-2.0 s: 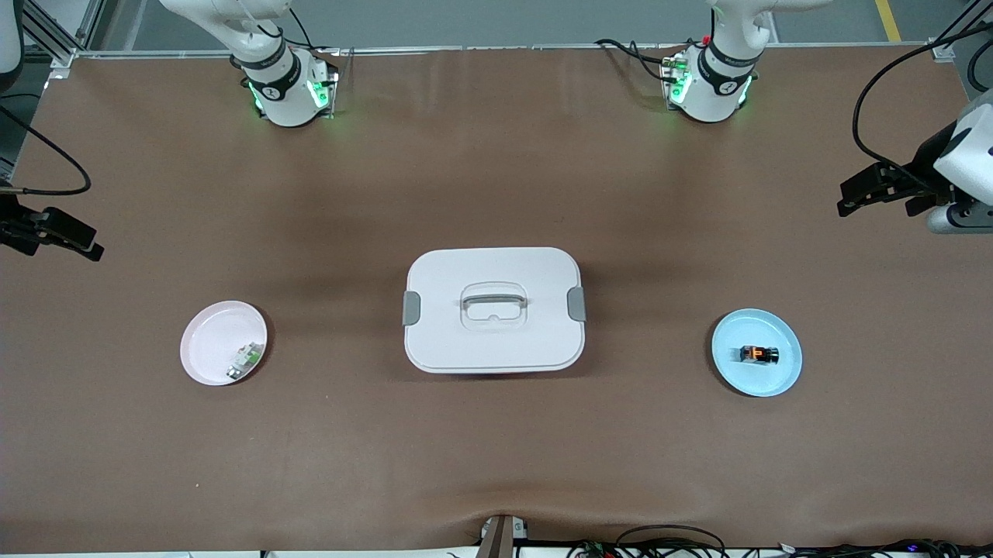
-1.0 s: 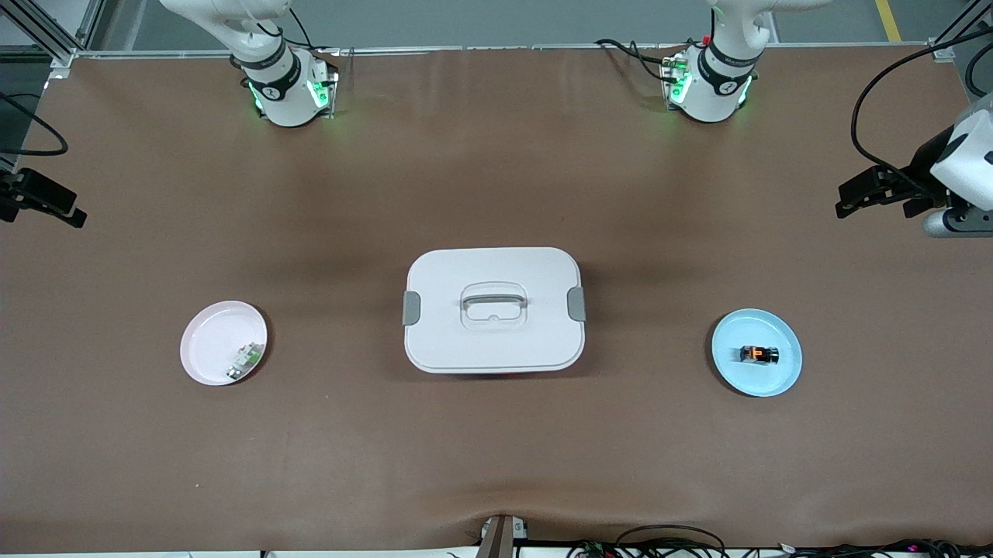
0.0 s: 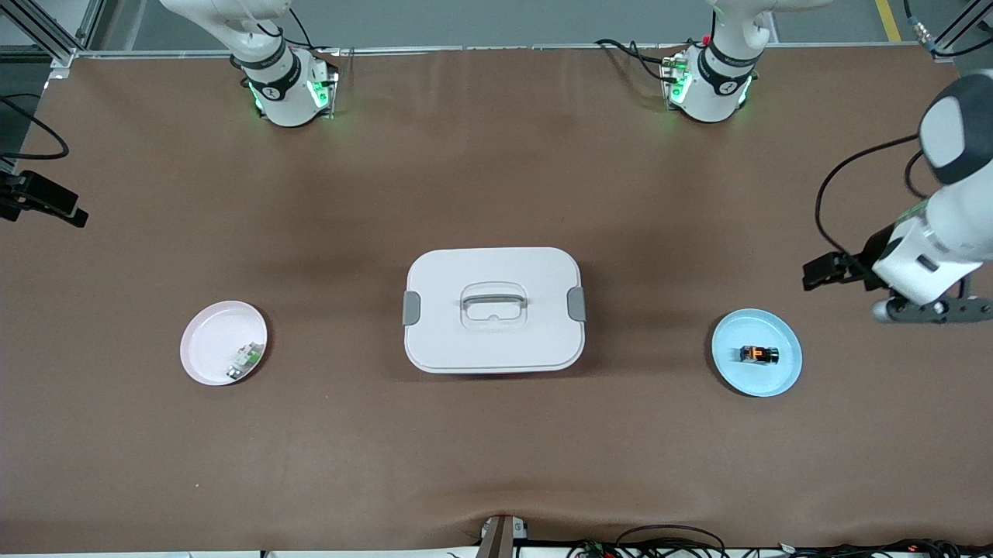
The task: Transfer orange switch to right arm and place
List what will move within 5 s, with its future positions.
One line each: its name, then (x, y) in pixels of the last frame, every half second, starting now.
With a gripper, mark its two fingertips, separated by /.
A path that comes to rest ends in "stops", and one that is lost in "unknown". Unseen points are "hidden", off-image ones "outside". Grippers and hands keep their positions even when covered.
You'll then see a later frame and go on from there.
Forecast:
orange and black switch: (759, 355) (759, 355) (759, 355) (759, 355) (759, 355) (759, 355) (759, 355) (759, 355) (761, 350) (773, 329) (757, 294)
robot's left gripper: (806, 286)/(863, 286) (776, 322)/(830, 324) (762, 346)/(811, 348) (749, 348)/(794, 351) (743, 346)/(787, 350) (742, 351)/(785, 356) (739, 358)/(782, 362) (742, 360)/(774, 363) (741, 359)/(772, 359) (764, 340)/(791, 328) (764, 314)/(773, 285)

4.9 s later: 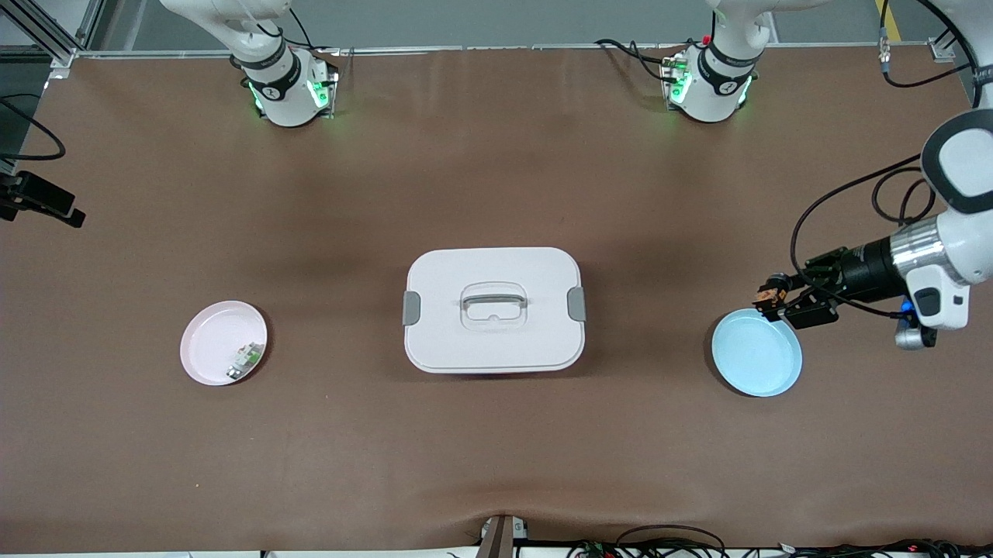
orange and black switch: (770, 296) (667, 276) (554, 256) (465, 239) (412, 216) (401, 198) stops
robot's left gripper: (766, 316)/(777, 290) (675, 291)/(677, 251) (557, 275)/(552, 234) (468, 256)/(463, 218) (416, 230)/(416, 194) (405, 214)/(406, 177) stops
robot's right gripper: (17, 215)/(79, 221) (15, 224)/(77, 229) (29, 260)/(92, 264) (161, 247)/(205, 238) (259, 232)/(279, 216) (315, 224)/(334, 210) (335, 197)/(357, 179) (368, 193)/(394, 175) (387, 197)/(416, 181) (389, 197)/(418, 182) (402, 196)/(419, 187)

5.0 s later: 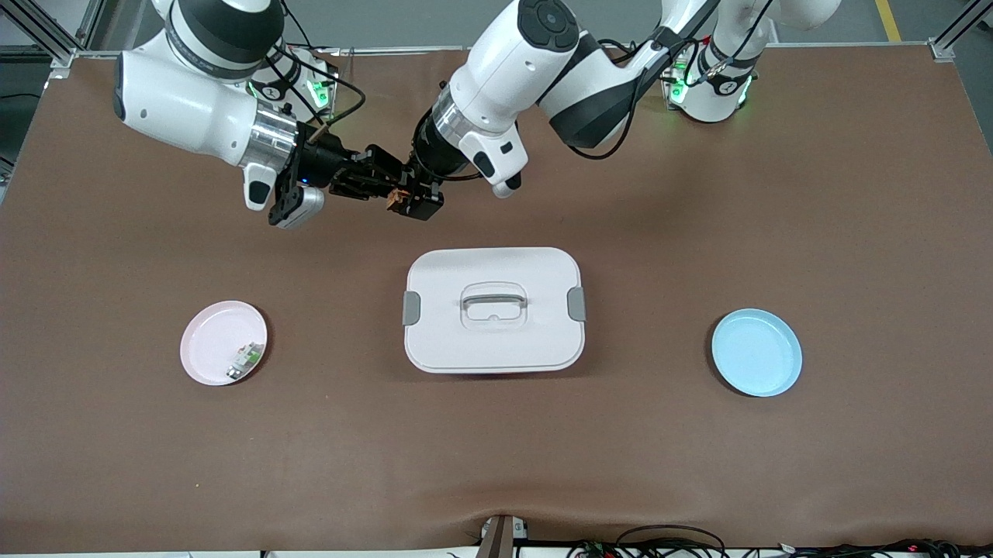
orange and black switch: (399, 195) (395, 199) (392, 203) (388, 207) (334, 231) (278, 257) (223, 284) (214, 304) (211, 322) (212, 335) (219, 338)
robot's left gripper: (403, 212)/(405, 175) (403, 212)/(405, 175) (403, 212)/(405, 175) (423, 222)/(422, 172) (493, 224)/(517, 181) (623, 244)/(672, 225) (813, 267)/(862, 258) (840, 288)/(893, 281) (830, 253)/(887, 251) (832, 249)/(893, 249) (852, 235)/(918, 235)
robot's right gripper: (403, 196)/(419, 187) (405, 195)/(419, 188) (404, 195)/(418, 188) (394, 205)/(410, 198) (336, 235)/(356, 223) (263, 267)/(280, 250) (211, 297)/(222, 277) (194, 324)/(203, 305) (204, 345)/(213, 327) (205, 350)/(214, 332) (214, 352)/(221, 334)

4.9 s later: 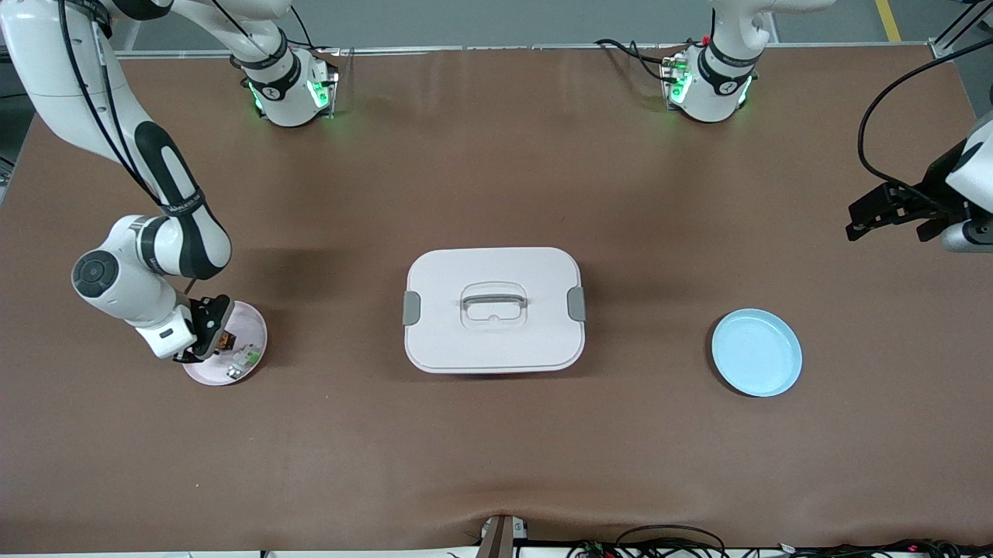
robot's right gripper: (212, 352)/(220, 334) (214, 353)/(224, 332) (204, 349)/(222, 310) (159, 339)/(186, 299) (68, 327)/(113, 291) (46, 304)/(103, 296) outside/(41, 283) outside/(48, 253) outside/(57, 221) (4, 218)/(71, 210) (9, 213)/(74, 205)

